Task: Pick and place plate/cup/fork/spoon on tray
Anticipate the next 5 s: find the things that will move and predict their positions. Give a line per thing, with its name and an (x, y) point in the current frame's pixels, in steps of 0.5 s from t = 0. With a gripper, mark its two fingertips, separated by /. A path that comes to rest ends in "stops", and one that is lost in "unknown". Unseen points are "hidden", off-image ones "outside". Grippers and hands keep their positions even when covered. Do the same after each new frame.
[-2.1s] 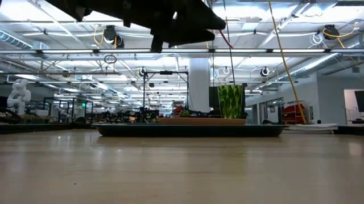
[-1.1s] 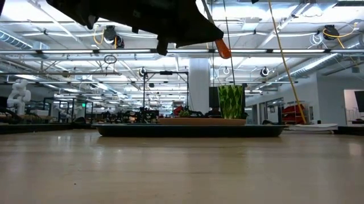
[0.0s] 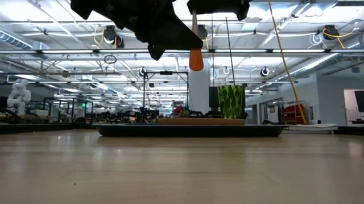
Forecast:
fork with orange handle: (195, 29) (201, 31) (207, 41) (205, 45) (204, 43) (202, 41) (182, 48) (158, 71) (147, 101) (148, 109) (149, 108)
robot's left gripper: (201, 45)/(201, 45) (204, 39)/(205, 32) (199, 34)/(206, 19) (197, 17)/(203, 8) (204, 19)/(211, 12) (211, 17)/(211, 17) (192, 21)/(192, 21) (166, 64)/(166, 63) (155, 92)/(155, 92) (157, 107)/(158, 106) (155, 105)/(156, 104)
robot's right gripper: (193, 12)/(195, 16) (194, 15)/(194, 16) (205, 31)/(205, 31) (201, 30)/(201, 30) (203, 28)/(203, 28) (203, 30)/(203, 30) (217, 28)/(221, 31) (246, 0)/(246, 8) outside/(246, 7) outside/(245, 2) outside/(246, 1)

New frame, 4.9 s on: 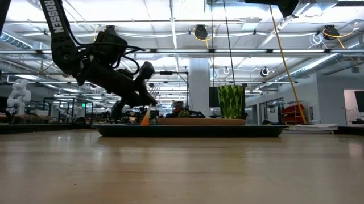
fork with orange handle: (150, 108) (146, 110) (141, 121) (142, 127) (142, 127) (142, 127) (142, 127) (145, 127) (151, 127) (154, 127) (158, 127)
dark tray: (190, 130) (190, 130) (190, 130) (190, 130) (190, 130) (190, 130) (190, 130) (193, 130) (199, 130) stops
orange plate: (202, 122) (202, 122) (202, 122) (202, 122) (202, 122) (202, 122) (202, 122) (204, 122) (208, 122) stops
robot's left gripper: (157, 104)/(157, 103) (152, 107)/(153, 106) (142, 119)/(149, 114) (138, 124)/(148, 120) (137, 122)/(143, 120) (137, 119)/(137, 119) (135, 126)/(135, 126) (142, 132)/(142, 132) (149, 127)/(149, 127) (148, 129)/(148, 129) (152, 132)/(152, 133)
robot's right gripper: outside/(246, 1) outside/(246, 1) outside/(246, 1) outside/(246, 2) outside/(247, 4) (251, 1)/(249, 9) stops

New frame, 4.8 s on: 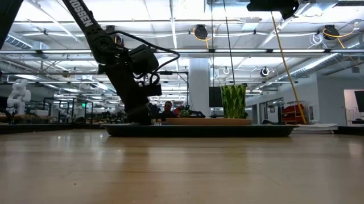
dark tray: (200, 130) (202, 131) (202, 131) (202, 131) (202, 131) (200, 131) (193, 131) (189, 131) stops
orange plate: (209, 122) (210, 122) (211, 122) (211, 122) (211, 122) (209, 122) (204, 122) stops
robot's left gripper: (152, 130)/(152, 130) (153, 126)/(153, 126) (151, 131)/(151, 131) (156, 129)/(156, 129) (136, 122)/(136, 123) (119, 131)/(119, 131) (112, 130)/(112, 130) (116, 119)/(116, 119) (82, 92)/(82, 92) outside outside

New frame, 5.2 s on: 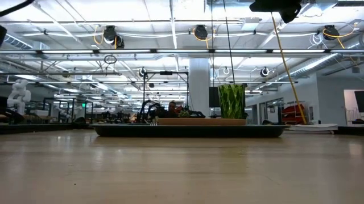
spoon with yellow handle: hidden hidden hidden hidden (10, 122) (36, 113) (77, 109) (121, 105) (126, 108) (131, 120) (132, 123)
robot's left gripper: outside outside outside outside outside (42, 112)/(43, 112) (107, 106)/(108, 105) (129, 103)/(131, 103) (130, 105)/(132, 105) (134, 119)/(135, 118) (133, 118)/(135, 118)
robot's right gripper: (255, 1)/(252, 10) (255, 1)/(252, 10) (255, 1)/(252, 10) (255, 1)/(252, 10) (255, 1)/(252, 10) (255, 1)/(252, 10) (256, 1)/(252, 9) (261, 10)/(257, 17) (264, 40)/(260, 42) (249, 38)/(245, 38) (243, 44)/(240, 43)

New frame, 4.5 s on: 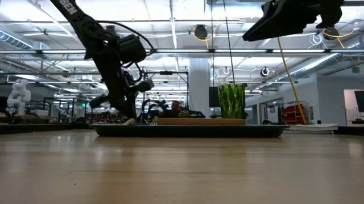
spoon with yellow handle: (131, 120) (132, 123) (134, 127) (134, 128) (135, 128) (139, 128) (135, 128) stops
robot's left gripper: (134, 119)/(135, 118) (133, 118)/(135, 118) (134, 127)/(136, 127) (132, 128)/(139, 126) (134, 130)/(139, 129) (134, 131)/(139, 130) (129, 131)/(134, 130) (128, 127)/(136, 126) (141, 90)/(149, 87) (132, 104)/(131, 104) (128, 139)/(128, 139)
robot's right gripper: (249, 38)/(245, 38) (243, 44)/(240, 43) (243, 44)/(241, 43) (246, 48)/(243, 47) (246, 49)/(244, 48) (246, 49)/(243, 48) (246, 49)/(243, 47) (246, 49)/(243, 47) (246, 43)/(243, 42) (242, 35)/(240, 36) (246, 38)/(244, 40)

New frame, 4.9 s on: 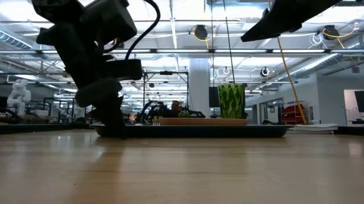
robot's left gripper: (126, 139)/(126, 139) (125, 138)/(125, 139) (132, 101)/(132, 101) (134, 47)/(133, 47) (126, 66)/(126, 66) (116, 76)/(116, 76) (103, 78)/(103, 77) (101, 77)/(100, 77) (99, 79)/(98, 79) (96, 68)/(96, 67) (95, 63)/(95, 63)
robot's right gripper: (245, 37)/(243, 39) (251, 35)/(249, 37) (256, 24)/(255, 26) (272, 31)/(272, 31) (289, 39)/(289, 39) (298, 43)/(298, 43) (308, 37)/(308, 37) (307, 34)/(307, 34) (308, 40)/(308, 40) (310, 39)/(310, 39) (304, 42)/(304, 42)

